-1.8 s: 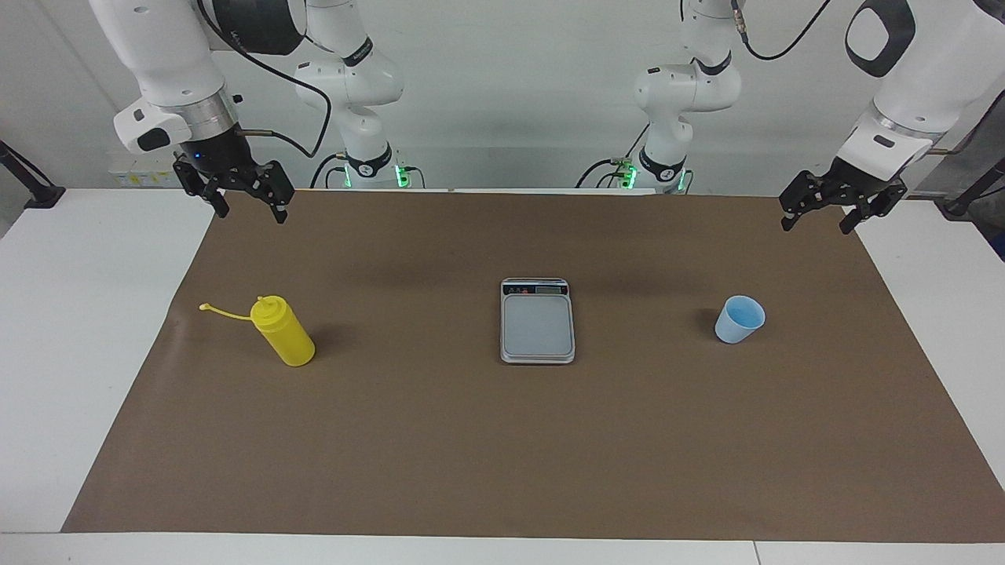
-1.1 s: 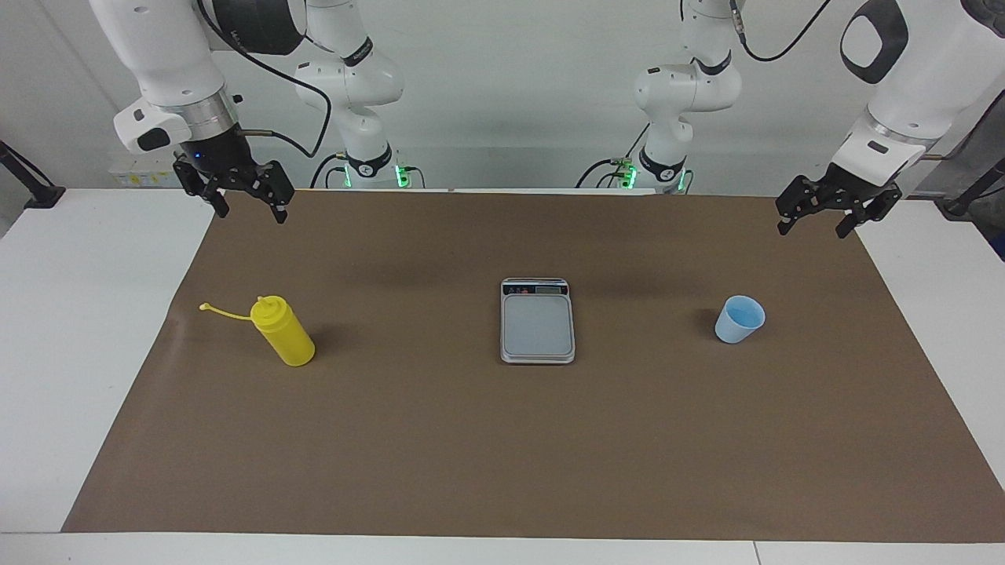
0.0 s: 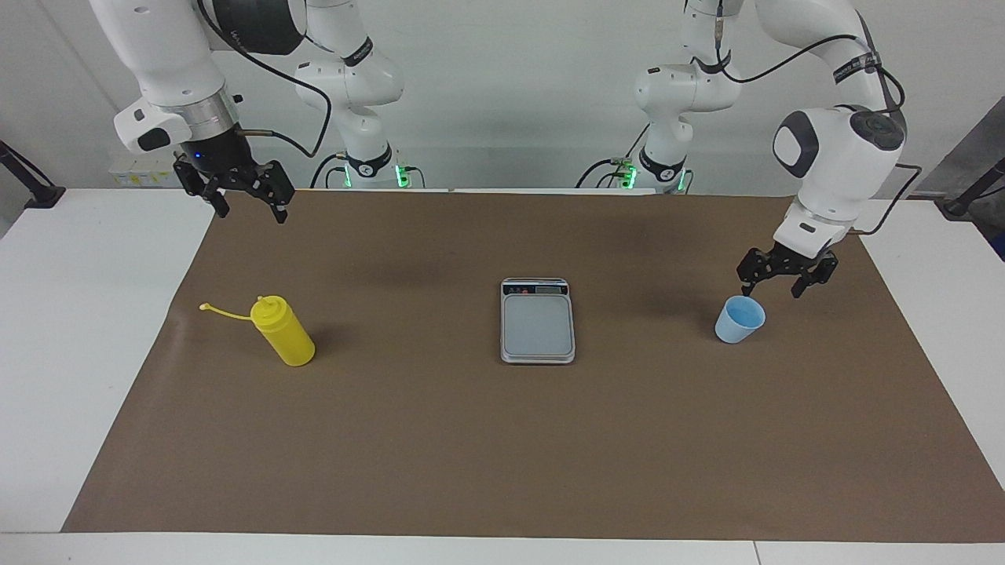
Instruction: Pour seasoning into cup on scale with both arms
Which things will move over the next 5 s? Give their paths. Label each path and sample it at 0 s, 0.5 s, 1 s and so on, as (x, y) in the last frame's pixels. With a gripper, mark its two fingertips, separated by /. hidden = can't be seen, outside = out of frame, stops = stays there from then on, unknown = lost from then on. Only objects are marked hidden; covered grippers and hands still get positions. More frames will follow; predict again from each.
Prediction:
blue plastic cup: (740, 319) (740, 319) (740, 319) (740, 319) (741, 317) (743, 315) (716, 322) (657, 316) (602, 310) (569, 307) (556, 319)
left gripper: (221, 217)/(281, 221) (221, 217)/(281, 221) (221, 217)/(281, 221) (221, 217)/(281, 221) (221, 217)/(281, 221) (221, 217)/(281, 221) (221, 217)/(281, 221) (212, 220)/(271, 224) (203, 223)/(263, 226) stops
right gripper: (746, 293)/(796, 297) (751, 305)/(800, 307) (743, 310)/(791, 311) (741, 313)/(780, 314) (750, 315)/(767, 316) (756, 316)/(762, 318) (726, 320)/(732, 323) (667, 312)/(673, 315) (612, 305)/(618, 308) (576, 300)/(583, 303) (562, 311)/(568, 314)

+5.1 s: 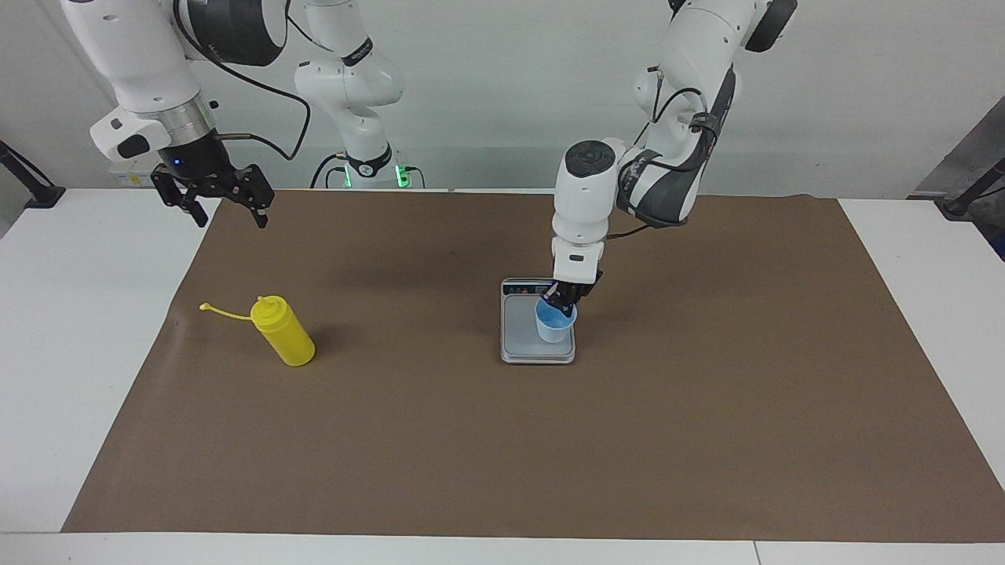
right gripper: (561, 312)/(567, 315) (552, 311)/(559, 314) (548, 311)/(554, 314) (548, 313)/(555, 315) (545, 318)/(566, 308) (561, 311)/(586, 299) (607, 283)/(637, 270) (708, 259)/(740, 253) (768, 234)/(802, 234) (757, 243)/(792, 244) (755, 246)/(792, 247)

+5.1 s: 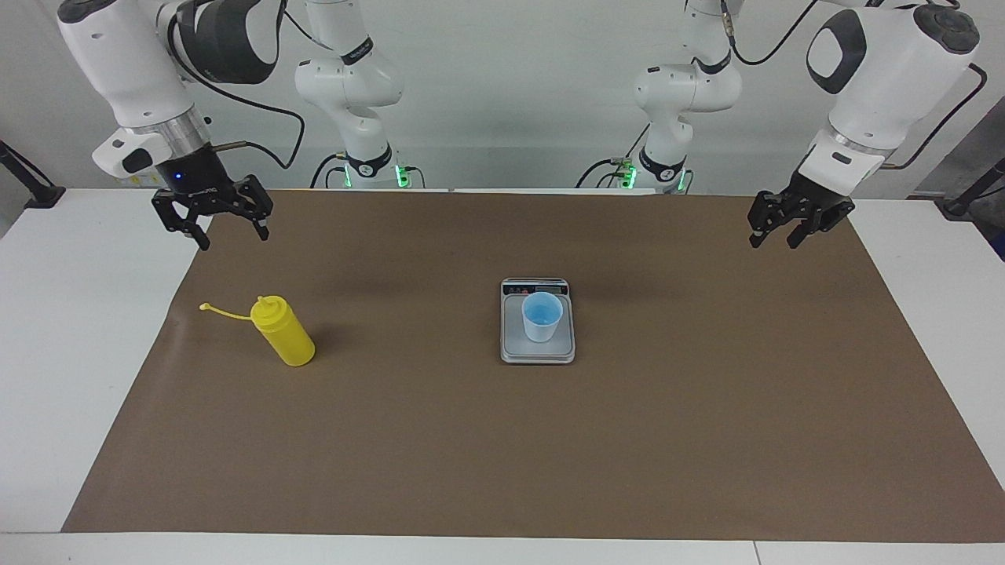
left gripper: (206, 248)/(265, 239) (210, 260)/(265, 243) (212, 275)/(264, 251) (211, 300)/(259, 272) (228, 322)/(273, 292) (253, 337)/(291, 304) (257, 344)/(296, 309) (266, 351)/(305, 314) (275, 354)/(311, 318) (283, 352)/(312, 324) (289, 351)/(315, 328)
right gripper: (755, 246)/(793, 246) (749, 242)/(803, 243) (752, 238)/(807, 239) stops

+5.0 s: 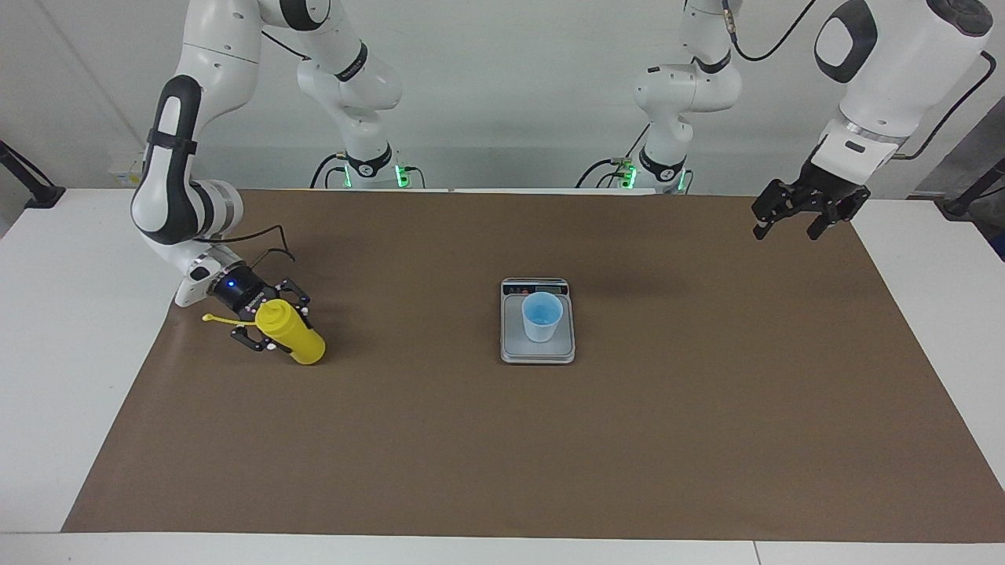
yellow squeeze bottle: (289, 331) (304, 325) (336, 325) (380, 324) (396, 315) (416, 304) (435, 298) (455, 296) (464, 295) (467, 298) (463, 306)
left gripper: (289, 352)/(314, 328) (302, 347)/(329, 320) (335, 347)/(360, 322) (376, 346)/(401, 319) (392, 338)/(416, 311) (414, 327)/(433, 298) (434, 321)/(448, 291) (454, 314)/(462, 285) (463, 312)/(466, 283) (466, 312)/(469, 284) (464, 320)/(467, 292)

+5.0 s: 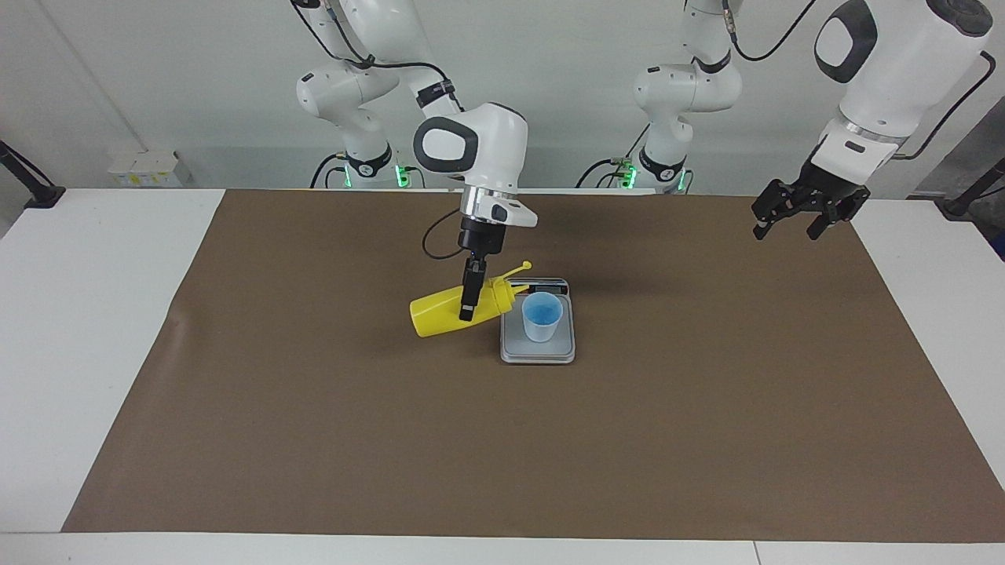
yellow squeeze bottle: (463, 306) (456, 312) (477, 312) (476, 313) (476, 313) (471, 310) (456, 305) (446, 315) (414, 323) (398, 327) (397, 325)
left gripper: (465, 320)/(468, 292) (456, 325)/(460, 298) (480, 323)/(484, 297) (479, 324)/(483, 298) (479, 324)/(482, 297) (472, 321)/(476, 294) (454, 318)/(459, 291) (441, 329)/(452, 301) (406, 339)/(430, 312) (388, 345)/(421, 320) (386, 344)/(422, 320)

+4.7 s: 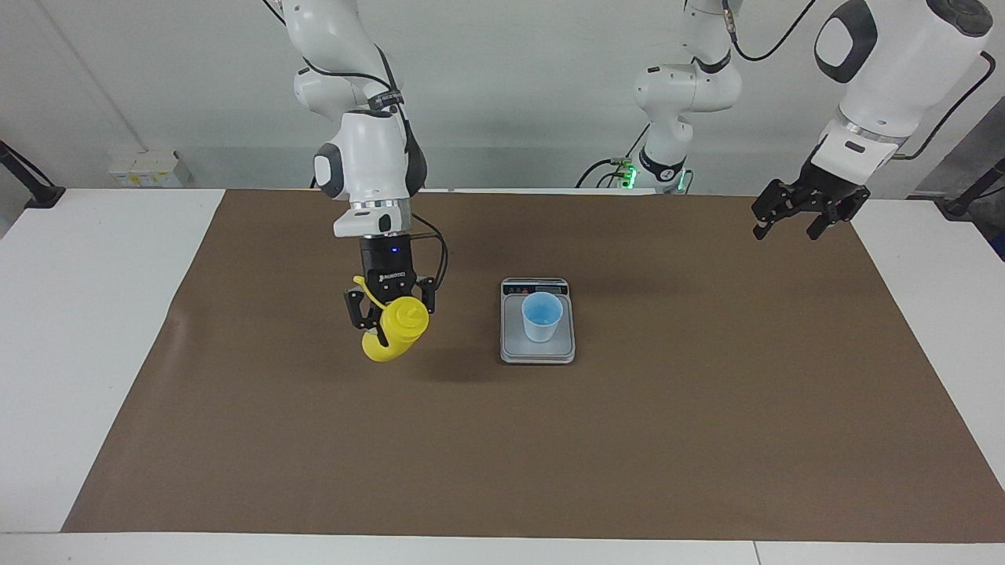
yellow squeeze bottle: (396, 328) (398, 323) (370, 330) (344, 335) (315, 335) (289, 333) (277, 333) (276, 336) (276, 340) stops
left gripper: (385, 345)/(421, 322) (387, 343)/(422, 318) (360, 349)/(393, 321) (337, 354)/(365, 324) (311, 353)/(336, 324) (287, 349)/(312, 321) (275, 347)/(300, 320) (273, 350)/(296, 324) (268, 356)/(299, 327) (251, 361)/(299, 328) (246, 355)/(291, 323)

